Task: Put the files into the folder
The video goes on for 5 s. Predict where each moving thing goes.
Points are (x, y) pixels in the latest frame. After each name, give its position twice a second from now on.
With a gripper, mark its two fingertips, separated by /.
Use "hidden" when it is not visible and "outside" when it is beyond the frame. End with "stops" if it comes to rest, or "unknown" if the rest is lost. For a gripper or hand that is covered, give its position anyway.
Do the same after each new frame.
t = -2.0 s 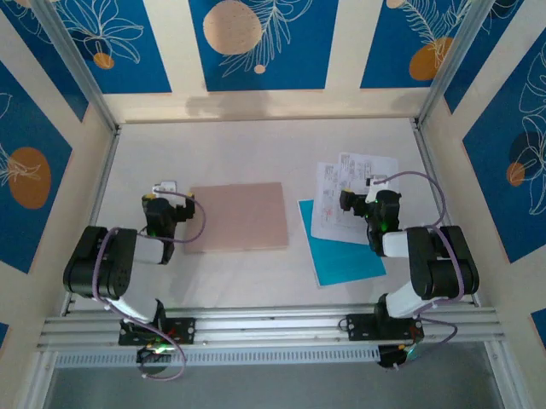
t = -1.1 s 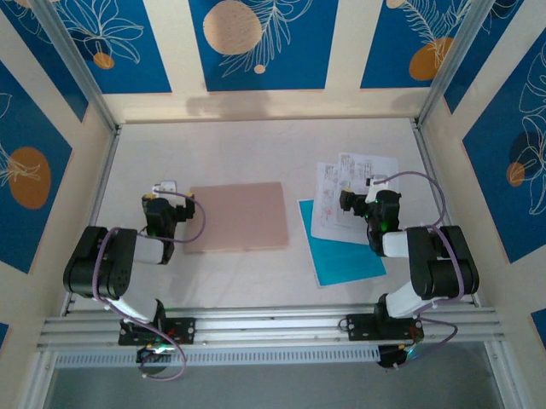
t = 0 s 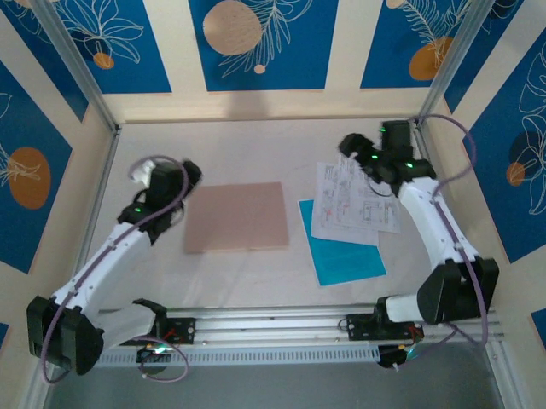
pink folder: (236, 217) (236, 217) (241, 215) (239, 215) (237, 212) (238, 213) (247, 209) (260, 200) stops
robot's left gripper: (170, 191)/(189, 168) (208, 257)/(217, 240) (213, 247)/(218, 240) (202, 245)/(208, 236) (192, 233)/(202, 222) (194, 222)/(206, 211) (211, 194)/(222, 184) (220, 177)/(232, 167) (228, 229)/(239, 216) (231, 237)/(241, 223) (233, 238)/(241, 223)
robot's right gripper: (344, 147)/(365, 163) (279, 186)/(299, 189) (269, 185)/(283, 188) (269, 181)/(279, 185) (271, 189)/(281, 194) (271, 210)/(282, 215) (265, 223)/(276, 229) (274, 214)/(285, 221) stops

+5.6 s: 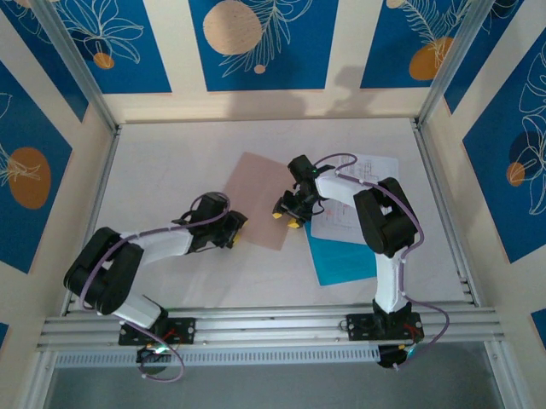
robot's left gripper: (239, 235)/(246, 223) (234, 240)/(242, 227) (237, 231)/(242, 222) (238, 229)/(243, 220) (242, 227)/(246, 218) (247, 224)/(250, 220) (247, 216)/(247, 216) (246, 215)/(246, 215) (244, 217)/(244, 217) (241, 221)/(242, 218) (242, 193)/(254, 186)
robot's right gripper: (277, 217)/(289, 224) (277, 217)/(289, 224) (277, 217)/(289, 224) (277, 217)/(289, 224) (276, 216)/(288, 224) (276, 215)/(288, 224) (274, 205)/(289, 215) (278, 199)/(288, 209) (279, 196)/(286, 205) (279, 194)/(280, 195) (276, 184)/(276, 185)

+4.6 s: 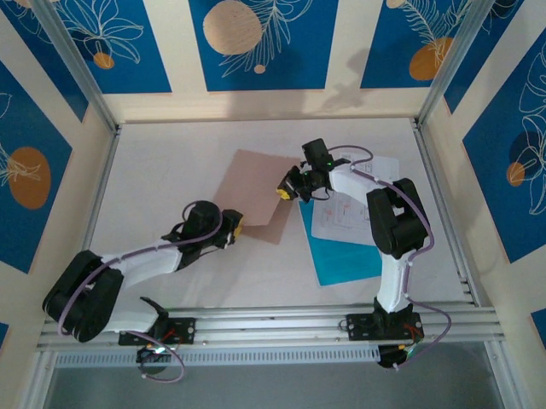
pink folder: (258, 194) (256, 193) (257, 191) (257, 191) (258, 193) (256, 195) (241, 196) (230, 201) (230, 205) stops
robot's left gripper: (240, 226)/(242, 217) (244, 189)/(259, 185) (254, 200)/(270, 212) (257, 203)/(257, 203) (252, 199)/(252, 199) (234, 195)/(234, 195) (175, 202)/(185, 200) (154, 227)/(167, 216) (152, 226)/(163, 212) (203, 205)/(213, 199) (247, 222)/(254, 221)
robot's right gripper: (279, 192)/(279, 193) (274, 182)/(275, 183) (272, 178)/(272, 178) (266, 174)/(276, 184) (286, 188)/(293, 195) (279, 213)/(279, 214) (281, 215)/(282, 216) (282, 216)/(283, 217) (284, 216)/(284, 217) (284, 201)/(290, 205) (328, 245)/(333, 248)

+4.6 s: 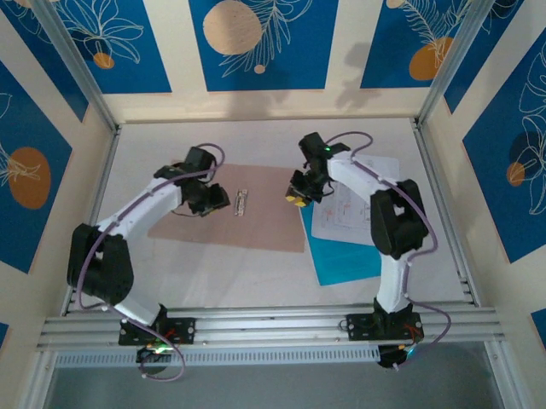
pink folder: (231, 205) (232, 206) (234, 208) (237, 211) (237, 211) (240, 212) (253, 212) (268, 215) (276, 217) stops
blue file: (341, 238) (340, 236) (339, 233) (337, 225) (337, 225) (337, 225) (334, 224) (328, 222) (323, 221) stops
printed sheet with red marks: (346, 203) (346, 202) (347, 200) (347, 193) (347, 193) (347, 193) (346, 193) (342, 193) stops
robot's left gripper: (216, 209)/(225, 205) (253, 225)/(260, 225) (265, 237)/(271, 238) (275, 234)/(286, 236) (233, 196)/(248, 193) (246, 209)/(259, 209) (258, 212)/(269, 210) (280, 215)/(290, 212) (277, 213)/(288, 209) (305, 196)/(317, 192) (310, 208)/(321, 204)
robot's right gripper: (290, 200)/(296, 203) (330, 253)/(335, 256) (329, 250)/(332, 252) (327, 239)/(331, 241) (349, 223)/(353, 228) (364, 203)/(370, 213) (360, 209)/(367, 218) (354, 212)/(361, 220) (347, 212)/(355, 219) (366, 203)/(373, 210) (369, 215)/(377, 222)

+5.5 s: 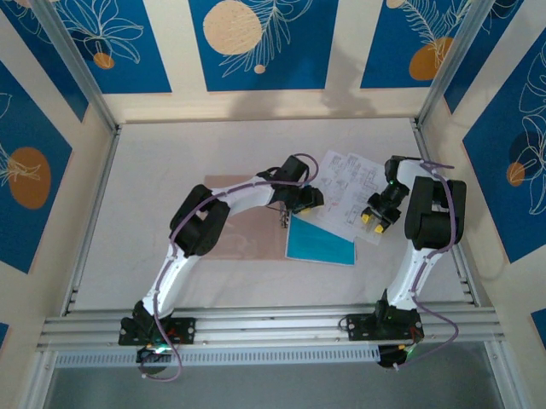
printed sheet with black diagrams: (360, 197) (358, 197) (357, 198) (358, 200) (345, 200) (312, 202) (282, 209) (259, 214) stops
robot's left gripper: (311, 210)/(322, 206) (314, 213)/(324, 211) (316, 213)/(321, 212) (320, 210)/(320, 210) (311, 204)/(311, 204) (260, 209)/(260, 209) (227, 224)/(227, 224) (216, 235)/(216, 235) (217, 236)/(217, 236) stops
robot's right gripper: (367, 223)/(376, 230) (360, 222)/(369, 228) (359, 226)/(368, 232) (358, 225)/(369, 233) (359, 193)/(373, 205) (342, 192)/(357, 203) (312, 201)/(326, 210) (295, 203)/(307, 212) (283, 199)/(294, 207) (281, 199)/(292, 207) (274, 198)/(283, 206)

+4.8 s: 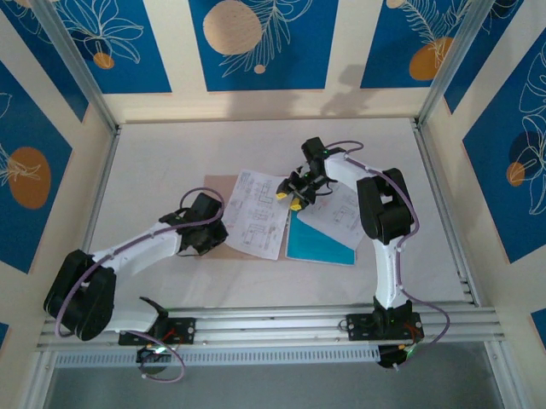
printed sheet with black diagrams: (257, 214) (253, 212) (250, 212) (250, 212) (261, 201) (277, 183) (268, 181) (251, 182) (239, 185) (246, 195) (251, 198)
robot's left gripper: (220, 238)/(220, 238) (220, 238)/(220, 238) (221, 238)/(221, 238) (222, 238)/(222, 238) (205, 243)/(213, 237) (193, 248)/(194, 247) (195, 253)/(195, 253) (195, 253)/(195, 253) (194, 254)/(194, 254) stops
robot's right gripper: (278, 199)/(288, 206) (267, 205)/(276, 211) (263, 221)/(270, 225) (267, 225)/(268, 226) (285, 215)/(286, 215) (297, 200)/(298, 200) (279, 192)/(280, 192) (261, 195)/(261, 195) (258, 204)/(259, 204) (265, 209)/(265, 209) (269, 216)/(269, 216)

